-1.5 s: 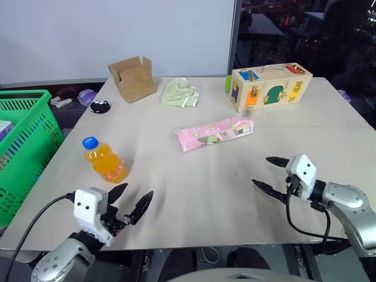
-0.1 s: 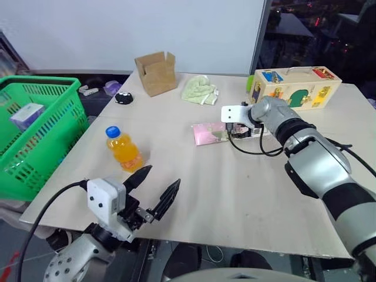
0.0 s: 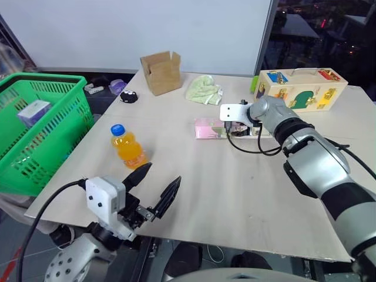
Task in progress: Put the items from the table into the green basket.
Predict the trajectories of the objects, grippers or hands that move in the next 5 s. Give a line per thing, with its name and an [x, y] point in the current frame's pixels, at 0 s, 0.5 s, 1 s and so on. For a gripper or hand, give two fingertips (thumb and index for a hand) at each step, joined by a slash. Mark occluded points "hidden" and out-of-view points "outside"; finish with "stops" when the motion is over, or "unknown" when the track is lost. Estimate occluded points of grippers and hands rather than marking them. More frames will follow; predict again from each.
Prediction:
long pink box: [234, 129] [239, 129] [244, 130] [246, 130] [246, 132] [248, 131] [249, 132] [244, 128] [240, 123] [237, 118] [224, 111]
orange drink bottle with blue cap: [129, 149] [134, 147] [139, 144] [142, 143] [143, 143] [146, 142] [146, 142] [136, 146] [125, 150] [110, 157] [109, 157]
left gripper: [152, 163]/[181, 176] [152, 160]/[181, 173] [152, 158]/[180, 169] [152, 156]/[180, 167] [152, 159]/[179, 170] [156, 160]/[183, 174] [159, 155]/[185, 170] [161, 151]/[186, 167] [164, 148]/[187, 164] [166, 145]/[189, 160] [178, 136]/[198, 147]
right gripper: [233, 132]/[243, 102] [238, 128]/[248, 102] [243, 125]/[253, 103] [253, 122]/[263, 105] [258, 133]/[269, 115] [264, 137]/[273, 119] [268, 139]/[274, 122] [263, 137]/[269, 125] [258, 136]/[264, 127] [256, 133]/[260, 127] [243, 133]/[247, 129]
human hand on the left: outside outside outside outside [15, 247]/[87, 188] [1, 236]/[50, 167] [40, 231]/[117, 179] outside outside outside outside

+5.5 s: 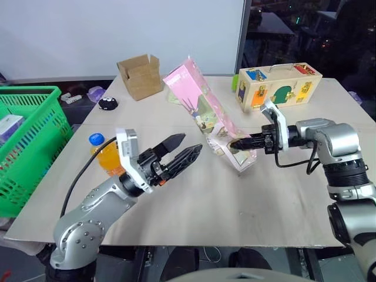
long pink box: [211, 115] [193, 129] [194, 133] [108, 107] [21, 81] hidden [2, 141] hidden hidden hidden hidden
orange drink bottle with blue cap: [109, 157] [110, 157] [110, 157] [111, 156] [113, 156] [120, 152] [125, 149] [122, 151] [118, 153] [115, 155] [74, 134]
left gripper: [186, 134]/[203, 145] [186, 127]/[204, 136] [191, 127]/[200, 129] outside outside outside outside outside outside [103, 143]/[126, 154] [68, 120]/[90, 126]
right gripper: [230, 145]/[234, 141] [220, 161]/[226, 155] [218, 167]/[223, 156] [197, 151]/[202, 132] [175, 136]/[181, 108] [167, 139]/[171, 111] [151, 117]/[161, 89] [155, 111]/[167, 84] [168, 114]/[179, 89] [179, 117]/[190, 92] [174, 123]/[184, 96]

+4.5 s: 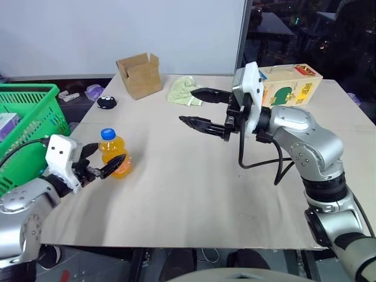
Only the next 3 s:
orange drink bottle with blue cap: [115, 155] [74, 134] [32, 113] [17, 140] [26, 173] [26, 163] [13, 182]
left gripper: [103, 143]/[126, 154] [68, 120]/[90, 126] [34, 98]/[54, 98] outside outside [84, 120]/[107, 119] [123, 160]/[146, 165]
right gripper: [179, 117]/[190, 92] [174, 123]/[184, 96] [170, 130]/[179, 100] [161, 130]/[169, 100] [156, 129]/[163, 98] [205, 135]/[218, 116] [254, 162]/[270, 145]

